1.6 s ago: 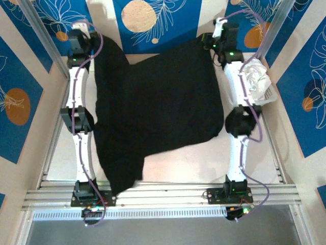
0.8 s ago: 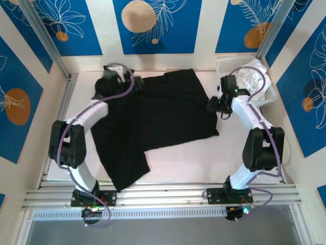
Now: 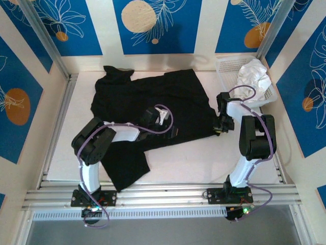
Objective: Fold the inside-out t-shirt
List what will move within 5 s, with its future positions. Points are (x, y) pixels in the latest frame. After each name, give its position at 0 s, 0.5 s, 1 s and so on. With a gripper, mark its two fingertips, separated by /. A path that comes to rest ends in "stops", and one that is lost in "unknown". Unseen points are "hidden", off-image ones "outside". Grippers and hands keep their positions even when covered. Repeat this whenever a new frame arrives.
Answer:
black t-shirt: (147, 117) (146, 117) (145, 117) (145, 117) (145, 117) (145, 117) (145, 117) (145, 115) (146, 111) (147, 106) (147, 104)
robot's left gripper: (164, 128)/(176, 131) (159, 128)/(171, 132) (160, 128)/(171, 131) (159, 128)/(171, 132) (123, 155)/(136, 153) (106, 180)/(119, 177) (115, 183)/(117, 183) (112, 165)/(112, 165) (96, 154)/(96, 154) (93, 126)/(93, 126) (94, 107)/(94, 107)
robot's right gripper: (219, 131)/(222, 132) (219, 130)/(222, 130) (209, 137)/(216, 139) (212, 138)/(212, 138) (213, 131)/(213, 131) (211, 131)/(212, 131) (212, 131)/(213, 131) (214, 133)/(215, 133) (215, 136)/(216, 137) (213, 125)/(213, 125) (209, 112)/(209, 112)

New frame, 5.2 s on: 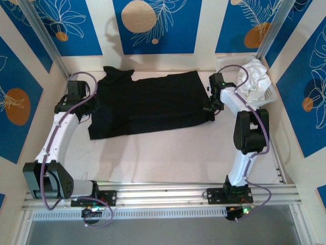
black t-shirt: (148, 104) (148, 104) (149, 104) (149, 104) (149, 104) (150, 104) (155, 109) (160, 116) stops
robot's left gripper: (94, 104)/(94, 104) (99, 97)/(100, 96) (93, 112)/(103, 106) (98, 121)/(107, 115) (97, 126)/(107, 120) (100, 122)/(109, 116) (106, 131)/(114, 124) (103, 132)/(111, 124) (103, 138)/(109, 131) stops
robot's right gripper: (208, 109)/(208, 109) (201, 101)/(206, 101) (198, 107)/(205, 106) (211, 108)/(213, 107) (213, 107)/(217, 107) (201, 112)/(204, 112) (210, 125)/(212, 126) (173, 123)/(179, 120) (127, 134)/(131, 126) (127, 129)/(127, 129) (149, 109)/(153, 109)

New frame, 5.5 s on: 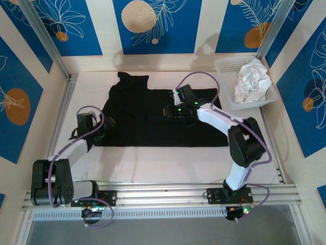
black t-shirt: (160, 116) (160, 116) (160, 116) (160, 116) (155, 126) stops
robot's left gripper: (104, 129)/(112, 122) (121, 103)/(128, 99) (124, 102)/(132, 97) (114, 123)/(121, 116) (105, 142)/(113, 135) (102, 117)/(111, 110) (105, 114)/(113, 106) (106, 107)/(114, 100) (108, 108)/(115, 101) (108, 108)/(116, 101) (108, 104)/(116, 97)
robot's right gripper: (166, 112)/(172, 112) (169, 119)/(175, 119) (190, 117)/(197, 118) (203, 131)/(210, 133) (199, 140)/(206, 142) (208, 98)/(216, 101) (209, 93)/(215, 95) (208, 94)/(215, 94) (209, 98)/(216, 98) (209, 98)/(214, 98) (210, 97)/(210, 97)

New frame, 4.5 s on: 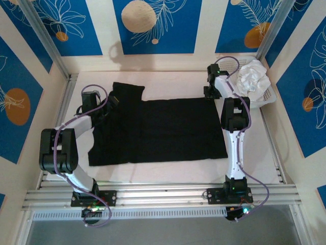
black t-shirt: (154, 129) (154, 128) (155, 127) (155, 127) (155, 127) (155, 126) (155, 127) (156, 131) (157, 135) (158, 139) (158, 139)
robot's left gripper: (108, 108)/(116, 101) (108, 104)/(116, 97) (110, 87)/(119, 83) (113, 86)/(119, 83) (115, 85)/(120, 83) (118, 84)/(118, 84) (110, 76)/(110, 76) (105, 106)/(105, 106) (103, 134)/(104, 134) (98, 146)/(106, 140) (100, 136)/(108, 130)
robot's right gripper: (209, 98)/(214, 98) (210, 97)/(210, 97) (205, 88)/(205, 88) (203, 91)/(204, 91) (204, 92)/(204, 91) (204, 91)/(205, 91) (211, 90)/(211, 90) (214, 103)/(214, 103) (221, 125)/(222, 125) (194, 119)/(202, 119) (127, 130)/(134, 125)

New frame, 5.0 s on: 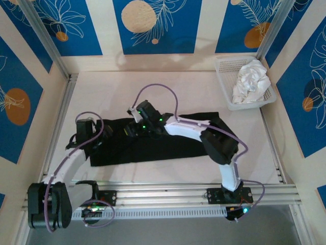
black t-shirt: (158, 139) (158, 139) (158, 139) (158, 139) (158, 139) (158, 139) (159, 139) (162, 138) (161, 136) (141, 133) (122, 130)
robot's left gripper: (100, 136)/(108, 130) (102, 133)/(110, 127) (101, 132)/(109, 125) (101, 132)/(109, 125) (92, 133)/(103, 124) (91, 145)/(105, 135) (97, 145)/(111, 138) (112, 143)/(118, 140) (115, 140)/(115, 140) (95, 120)/(95, 120) (81, 109)/(81, 109)
robot's right gripper: (127, 130)/(133, 125) (119, 134)/(123, 132) (126, 136)/(126, 136) (134, 142)/(135, 142) (139, 142)/(144, 140) (132, 147)/(137, 145) (134, 146)/(138, 144) (134, 145)/(138, 144) (137, 142)/(141, 139) (158, 134)/(163, 133) (173, 132)/(178, 130)

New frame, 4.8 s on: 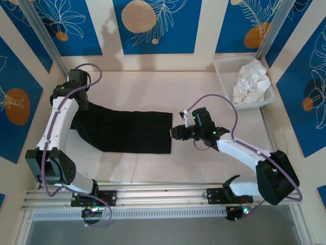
black t-shirt: (118, 129) (128, 131) (135, 133) (135, 133) (135, 133) (136, 132) (136, 133) (137, 133) stops
robot's left gripper: (73, 106)/(73, 106) (117, 116)/(117, 116) (143, 117)/(157, 120) (133, 140)/(143, 139) (145, 138)/(147, 138) (155, 132)/(155, 132) (168, 142)/(174, 144) (140, 125)/(148, 124) (129, 145)/(136, 143) (125, 145)/(134, 143) (114, 120)/(122, 114)
robot's right gripper: (170, 132)/(175, 131) (175, 133)/(180, 132) (175, 134)/(180, 134) (150, 119)/(155, 118) (149, 114)/(149, 114) (154, 109)/(154, 109) (168, 112)/(170, 113) (164, 118)/(169, 118) (152, 145)/(155, 145) (163, 149)/(167, 148) (156, 154)/(162, 154)

